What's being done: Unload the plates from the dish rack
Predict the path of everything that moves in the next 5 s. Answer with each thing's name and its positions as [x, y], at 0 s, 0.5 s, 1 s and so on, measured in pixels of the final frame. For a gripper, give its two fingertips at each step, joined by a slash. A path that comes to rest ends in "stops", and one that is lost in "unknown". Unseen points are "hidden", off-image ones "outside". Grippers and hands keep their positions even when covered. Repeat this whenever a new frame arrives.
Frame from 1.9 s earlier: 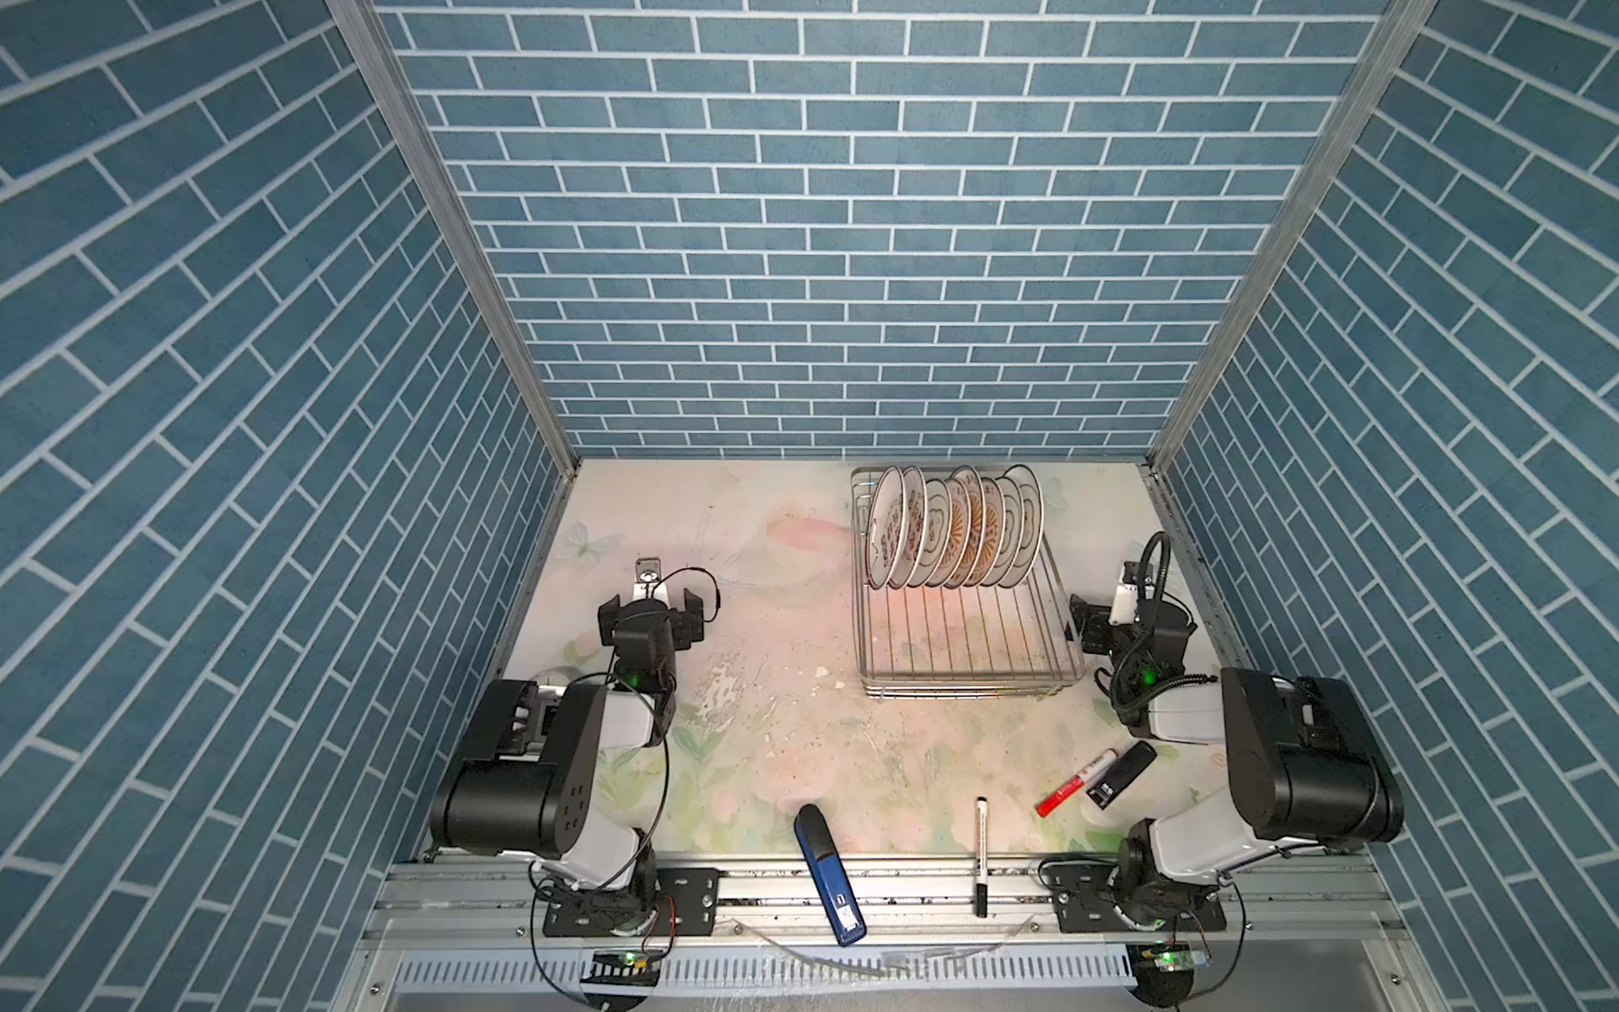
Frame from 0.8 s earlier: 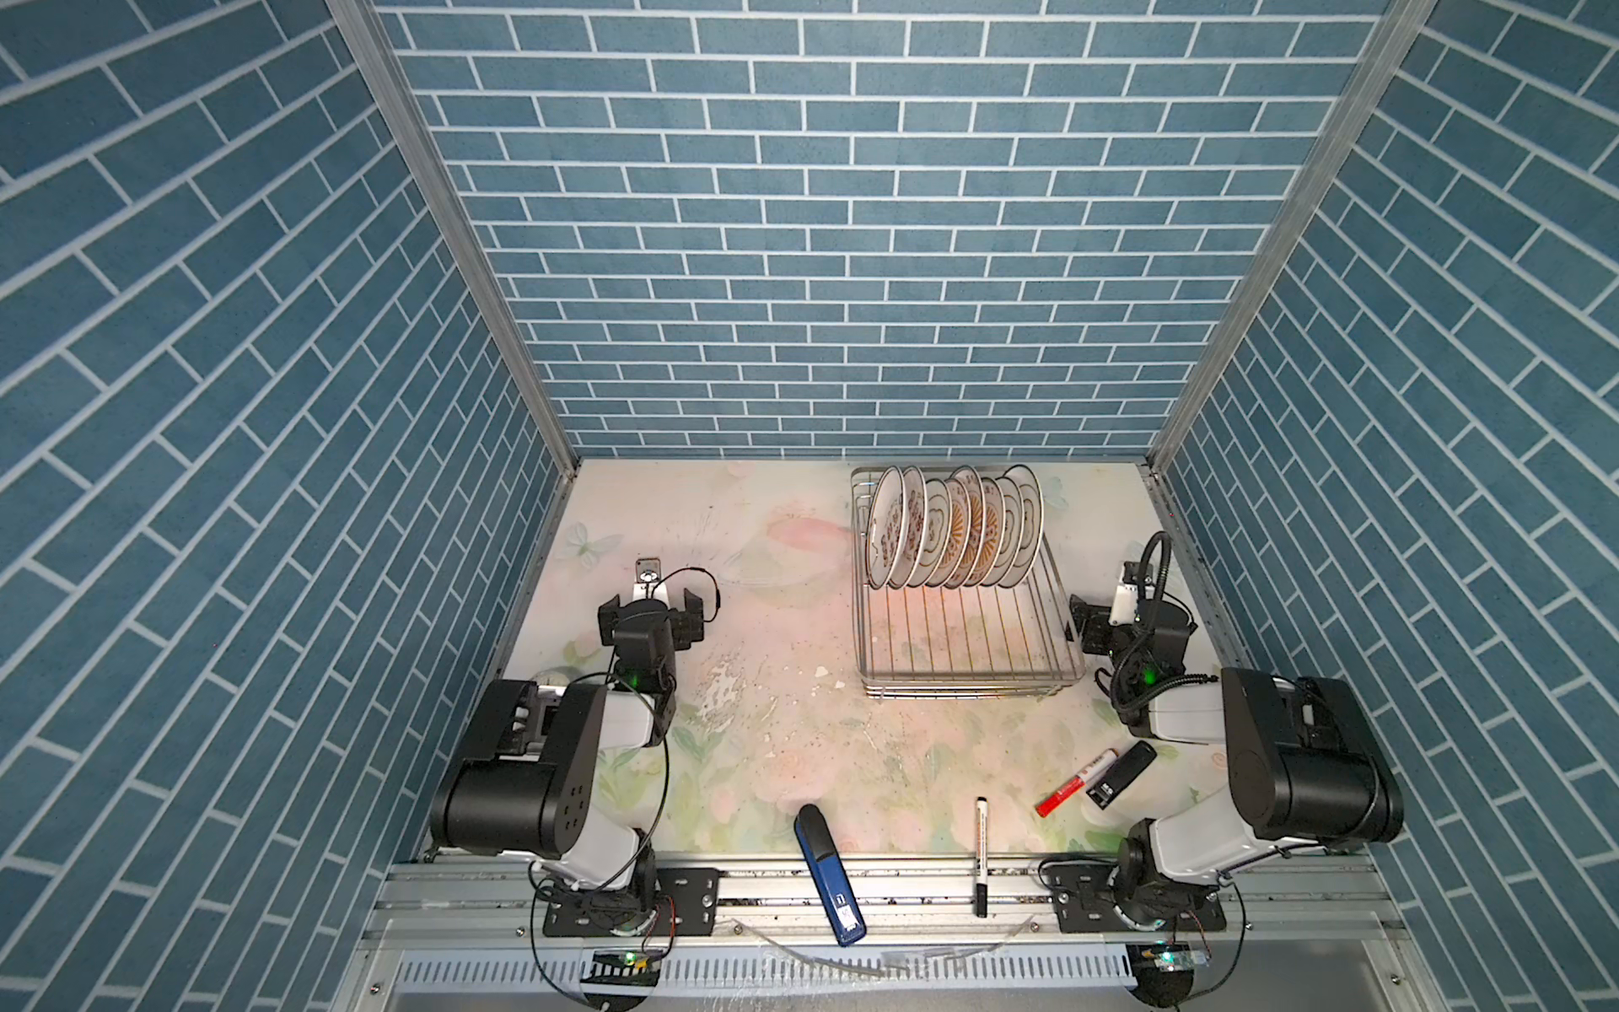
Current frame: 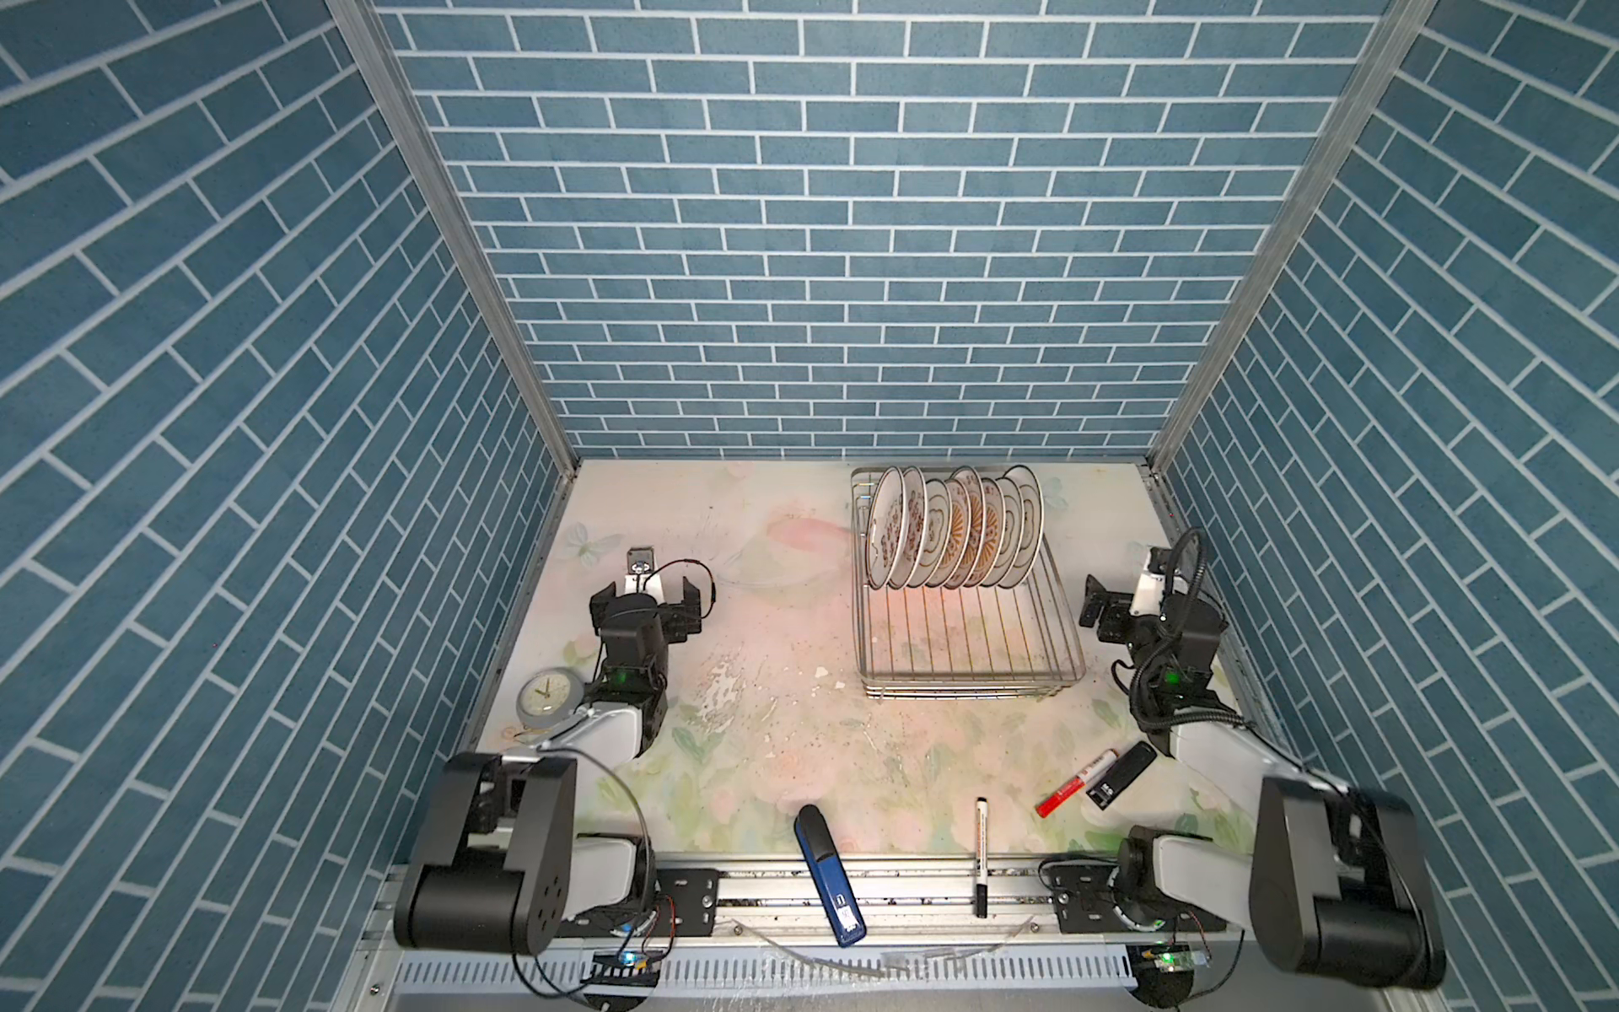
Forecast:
robot's left gripper: [618, 584]/[684, 580] [632, 565]/[689, 546] [684, 577]/[720, 560] [728, 547]/[764, 531] [775, 585]/[804, 563] [782, 590]/[813, 569] stops
robot's right gripper: [1089, 578]/[1154, 586] [1111, 562]/[1163, 588] [1068, 552]/[1107, 577] [1000, 508]/[1052, 521] [931, 491]/[995, 490] [894, 487]/[938, 479] [887, 485]/[914, 479] [890, 491]/[906, 488] [896, 486]/[907, 483] stops

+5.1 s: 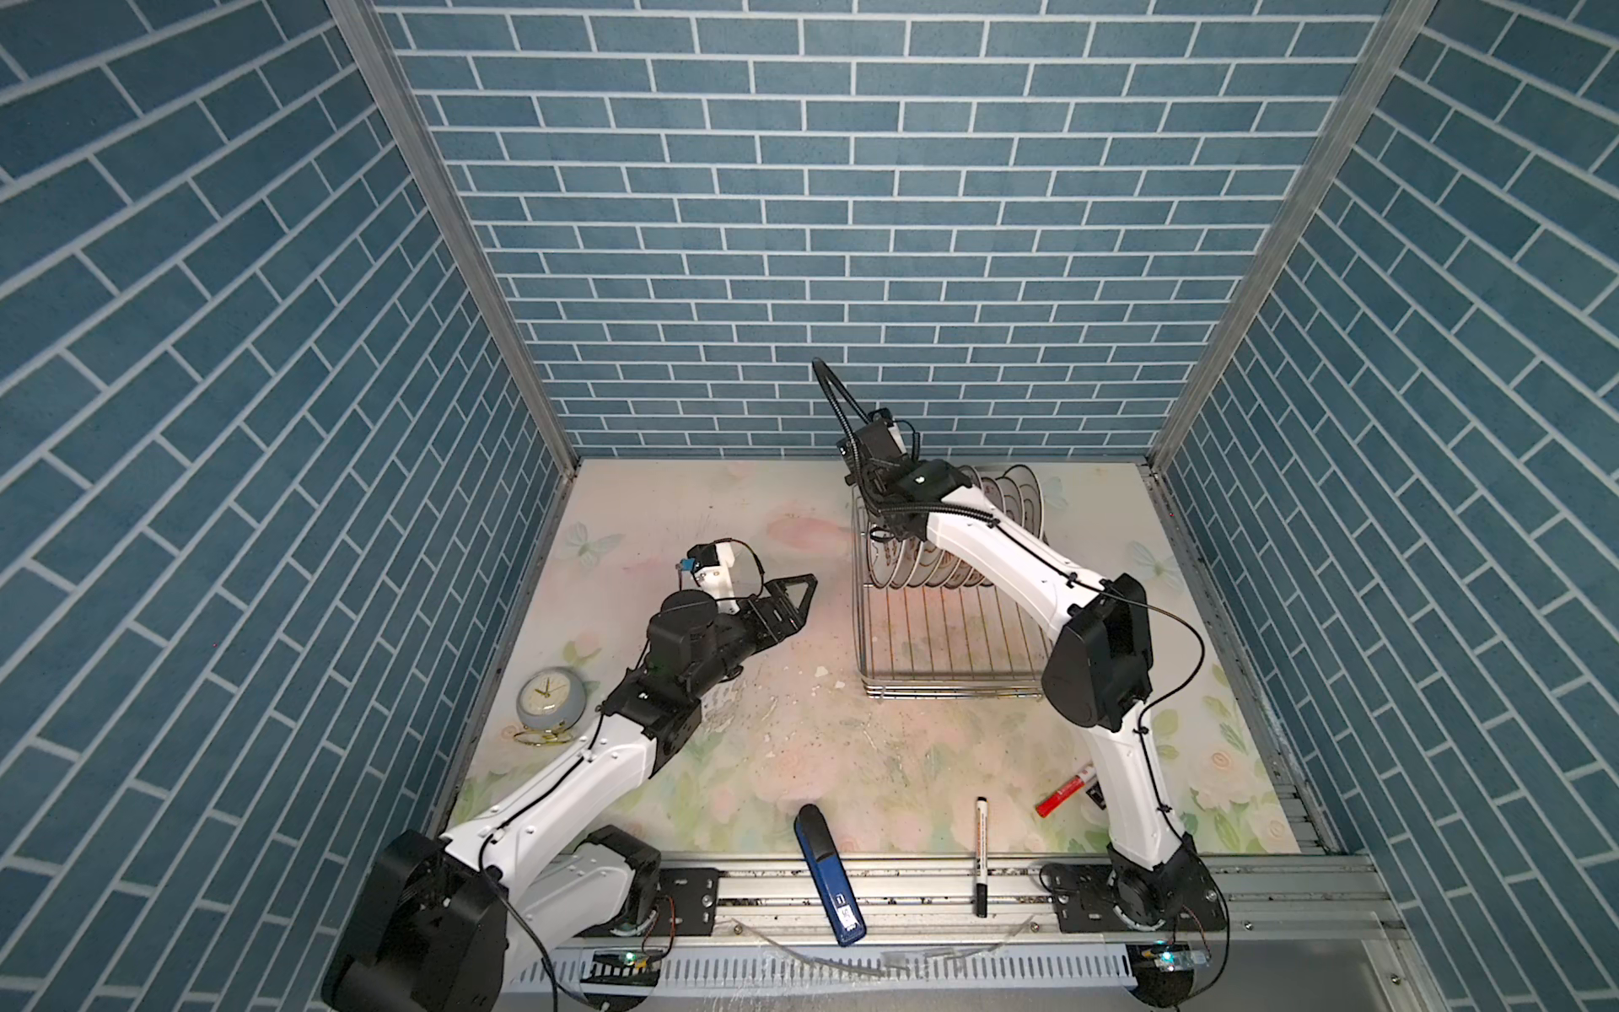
white plate with red characters: [885, 526] [883, 516] [890, 509] [907, 505] [902, 514] [882, 531] [864, 545] [850, 554] stops
robot's left gripper: [776, 600]/[815, 580] [776, 599]/[815, 580] [777, 598]/[816, 580] [779, 590]/[816, 576] [790, 592]/[827, 582] [793, 595]/[825, 584] [795, 590]/[811, 582] [802, 585]/[806, 583] [800, 604]/[807, 599] [802, 589]/[805, 587] [811, 592]/[813, 590]
robot's right gripper: [901, 482]/[907, 481] [900, 465]/[905, 463] [901, 449]/[907, 447] [937, 456]/[943, 454] [973, 477]/[978, 477] [935, 508]/[939, 508] [917, 508]/[920, 508] [906, 513]/[910, 513] [896, 519]/[900, 518] [901, 515]/[905, 514] [890, 518]/[917, 513]

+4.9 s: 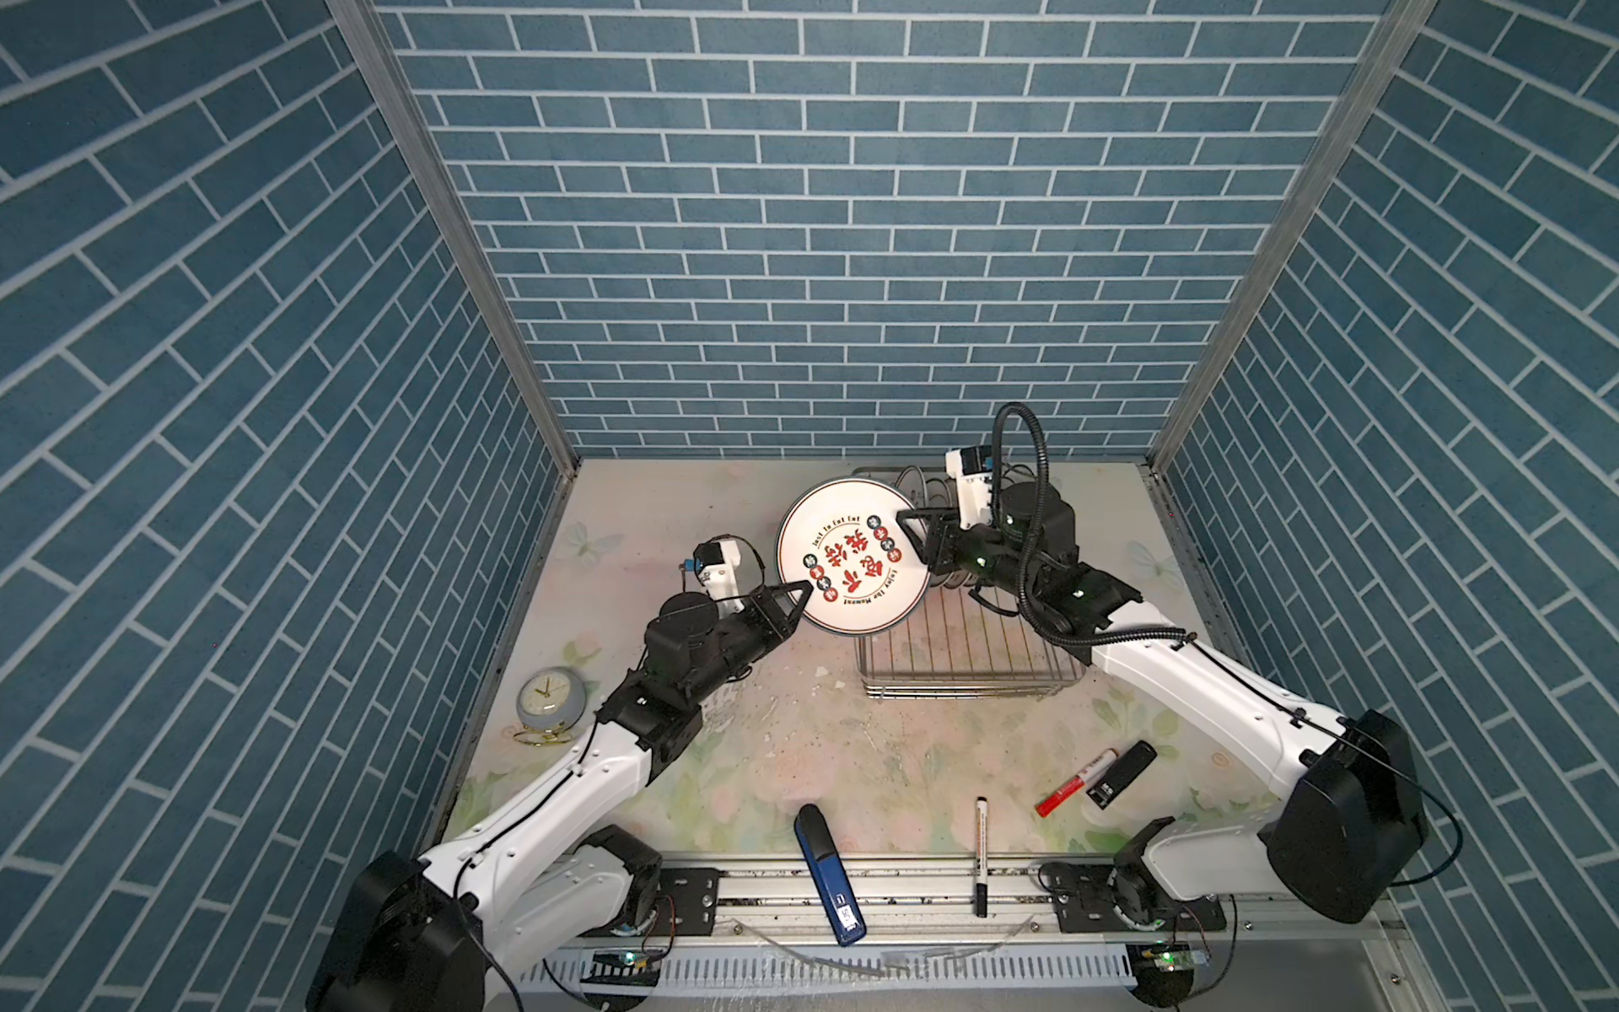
white plate with red characters: [855, 554] [842, 567] [824, 564] [803, 540] [802, 533] [804, 534] [786, 533] [719, 530] [678, 537] [678, 551] [678, 555]
robot's left gripper: [809, 589]/[811, 587] [808, 601]/[811, 599] [769, 590]/[773, 589] [757, 567]/[761, 566] [755, 557]/[759, 557] [756, 557]/[761, 557] [740, 554]/[745, 554] [675, 552]/[678, 549] [655, 576]/[657, 572] [654, 587]/[656, 583] [659, 589]/[660, 585]
robot's right gripper: [896, 517]/[914, 514] [883, 515]/[935, 506] [901, 510]/[956, 493] [873, 522]/[926, 499] [840, 548]/[882, 510] [826, 562]/[862, 521] [816, 556]/[855, 519] [774, 517]/[816, 488] [720, 520]/[764, 497] [712, 543]/[753, 520] [710, 550]/[749, 526]

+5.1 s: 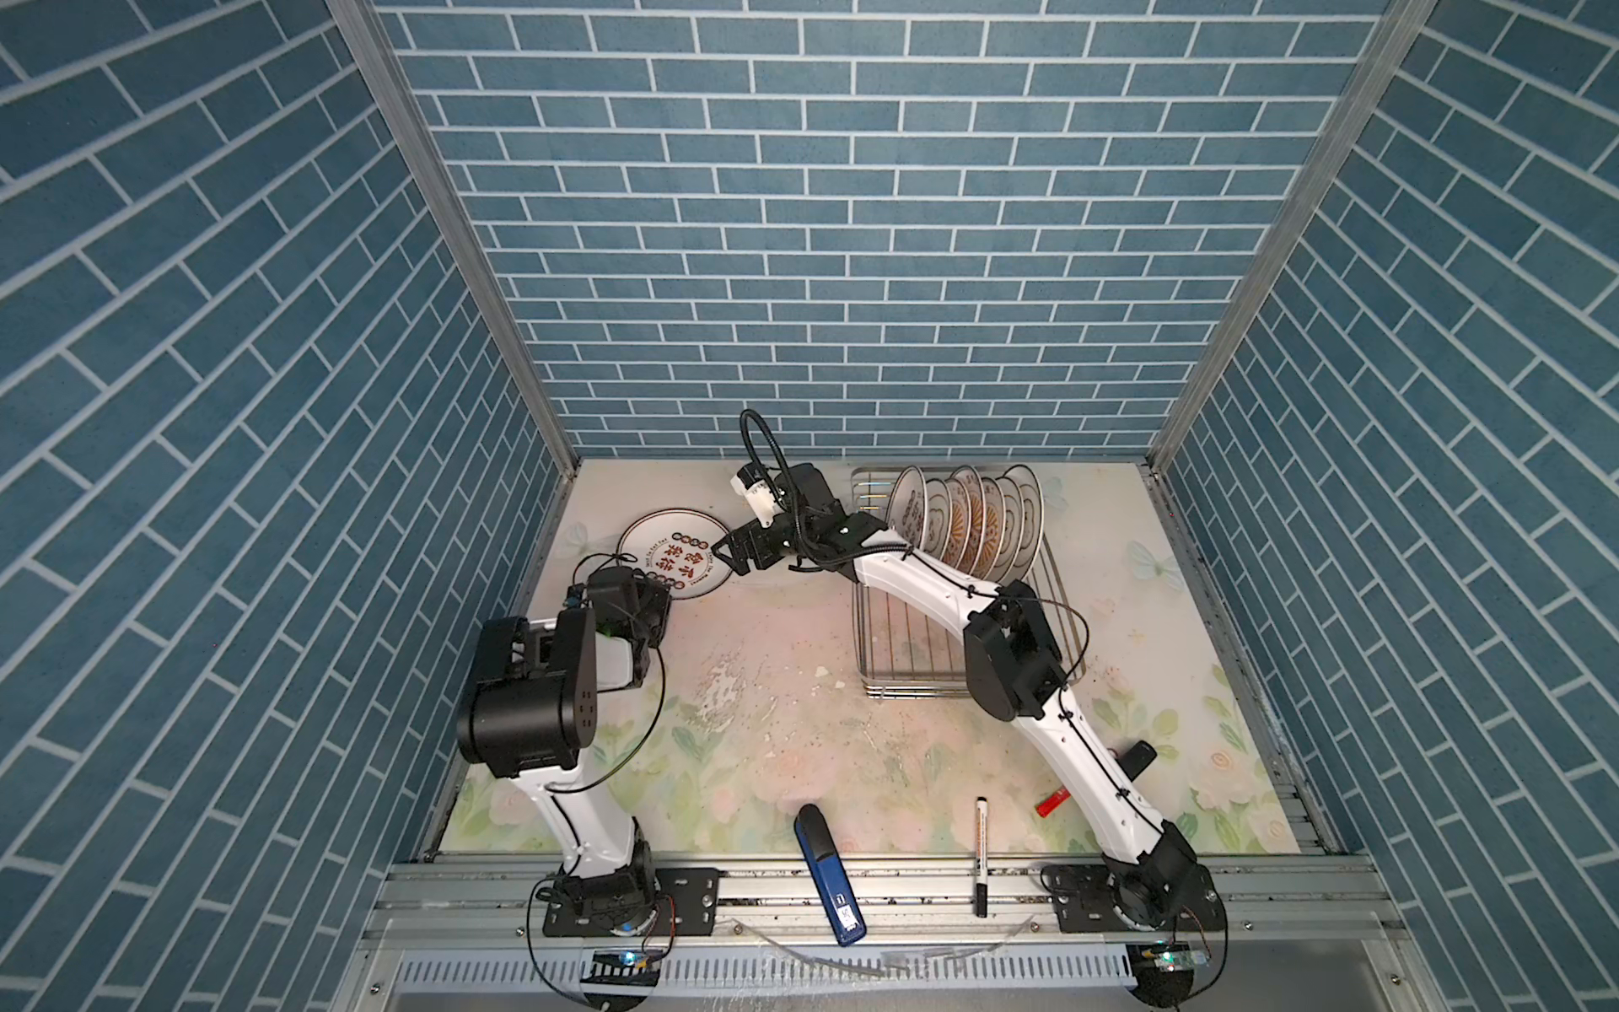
robot's left gripper: [660, 591]/[661, 586] [661, 601]/[663, 590] [653, 602]/[663, 555] [631, 604]/[653, 549] [621, 581]/[658, 529] [679, 564]/[727, 532] [749, 547]/[791, 541] [778, 555]/[819, 556] [790, 560]/[832, 562] stops
robot's right gripper: [710, 552]/[750, 528] [714, 558]/[754, 535] [716, 560]/[756, 537] [724, 572]/[766, 549] [755, 537]/[807, 507] [817, 529]/[879, 503] [878, 490]/[935, 480] [900, 490]/[932, 485] [909, 493]/[931, 490] stops

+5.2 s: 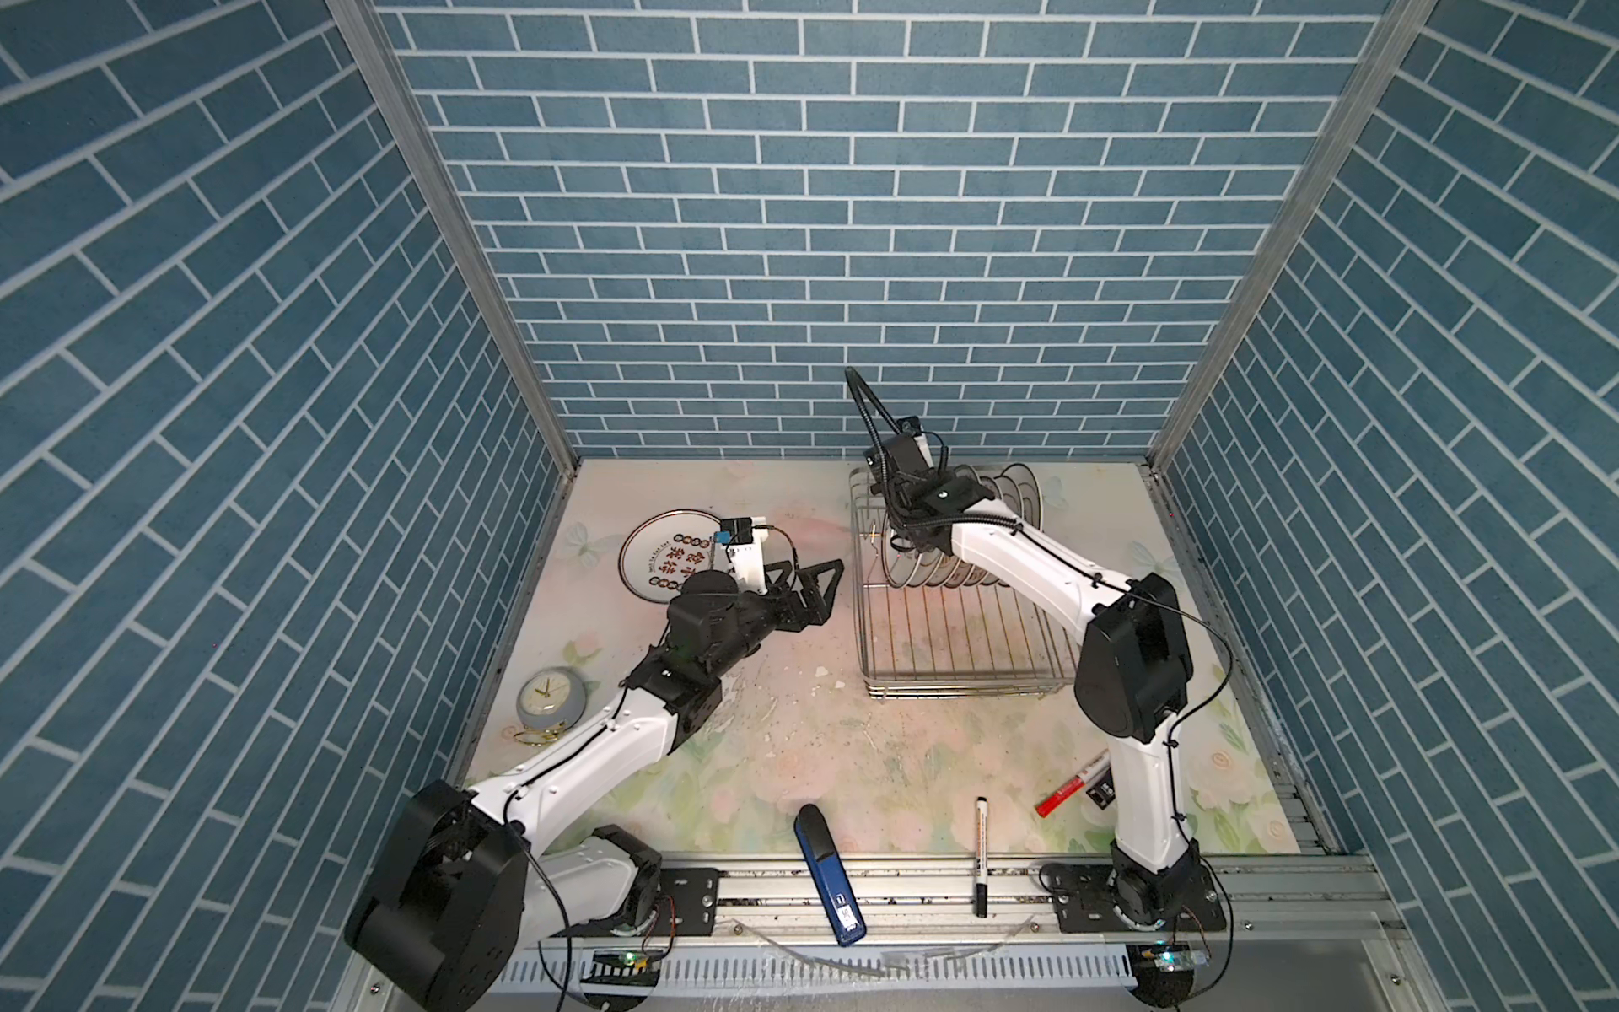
robot's left gripper: [792, 564]/[841, 564] [790, 563]/[840, 563] [793, 568]/[842, 567] [794, 563]/[843, 563] [789, 553]/[837, 559] [800, 553]/[844, 565] [817, 567]/[860, 576] [836, 566]/[868, 570] [860, 572]/[874, 574] [864, 562]/[872, 563] [868, 556]/[873, 556]
robot's right gripper: [925, 488]/[930, 487] [924, 486]/[929, 485] [919, 475]/[923, 474] [929, 448]/[934, 446] [939, 459]/[944, 457] [968, 474]/[973, 474] [969, 498]/[972, 497] [973, 502]/[975, 501] [970, 500]/[972, 499] stops

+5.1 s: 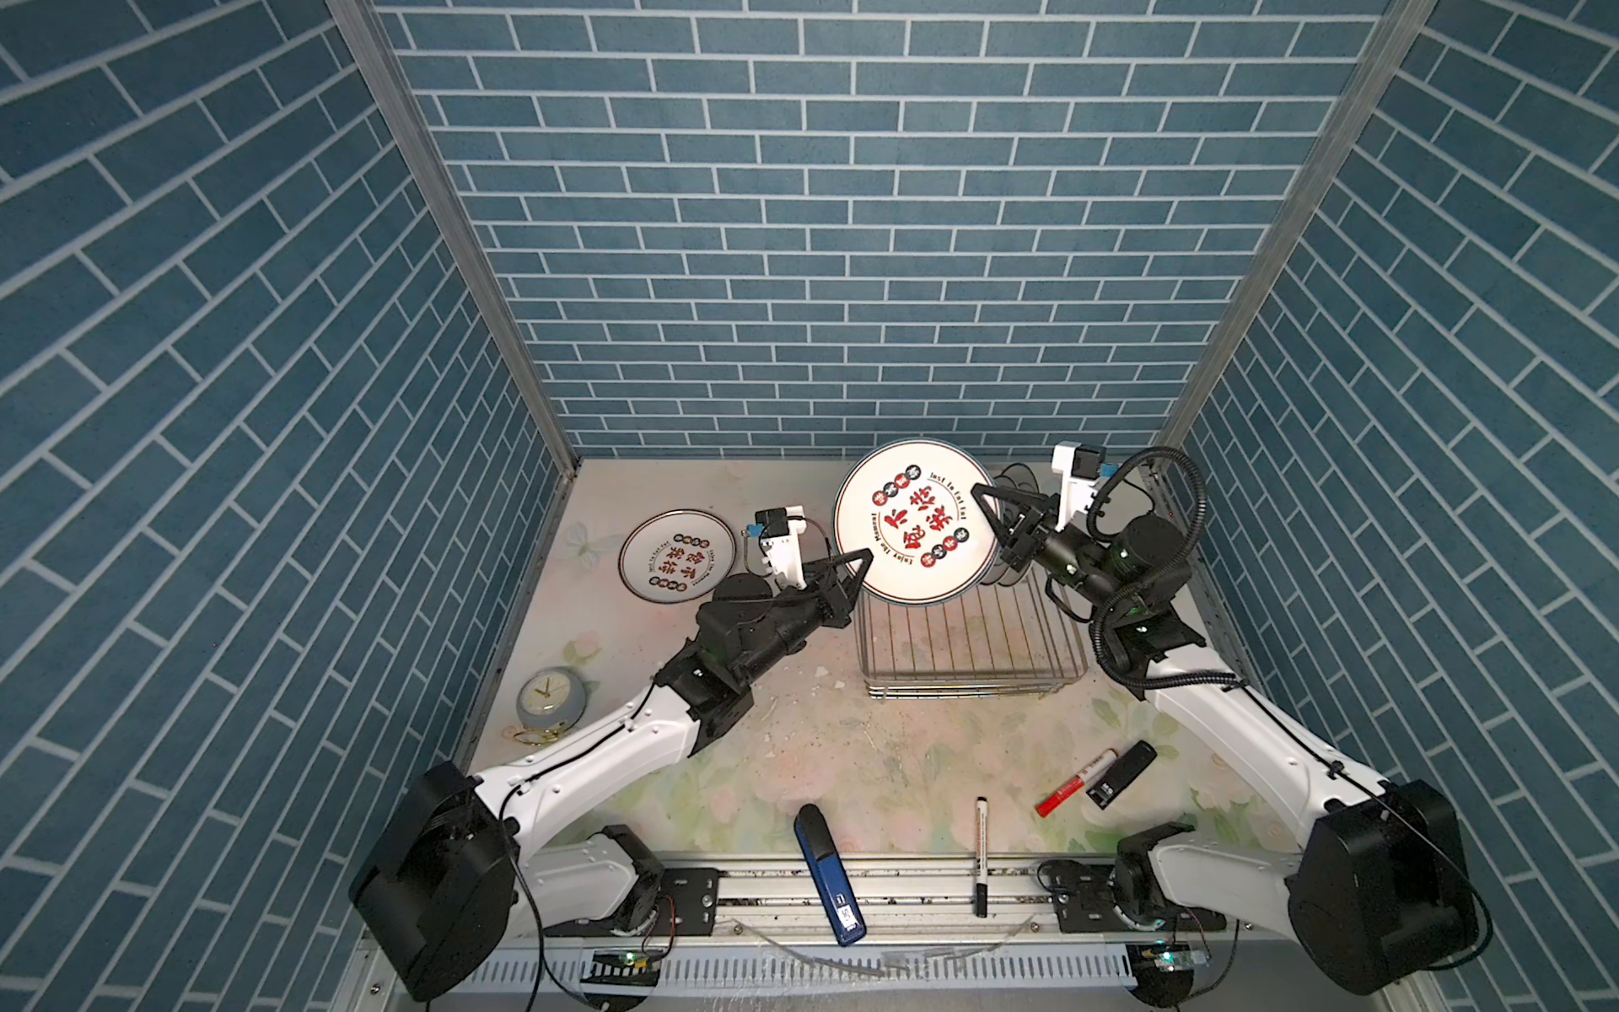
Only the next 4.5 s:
white plate with red characters: [916, 521] [906, 531] [885, 538] [830, 541] [815, 536] [820, 539] [769, 535] [718, 532] [690, 537] [680, 543]
robot's left gripper: [868, 555]/[873, 555] [870, 570]/[873, 570] [833, 568]/[838, 568] [781, 571]/[786, 571] [767, 566]/[772, 566] [771, 567]/[777, 568] [757, 564]/[762, 563] [694, 573]/[697, 570] [669, 583]/[672, 579] [667, 590]/[669, 586]
robot's right gripper: [973, 489]/[976, 487] [952, 505]/[975, 491] [971, 510]/[1009, 490] [887, 573]/[932, 528] [851, 610]/[891, 551] [856, 602]/[898, 542] [855, 592]/[902, 537] [829, 564]/[878, 518] [794, 539]/[845, 506] [767, 548]/[814, 516]

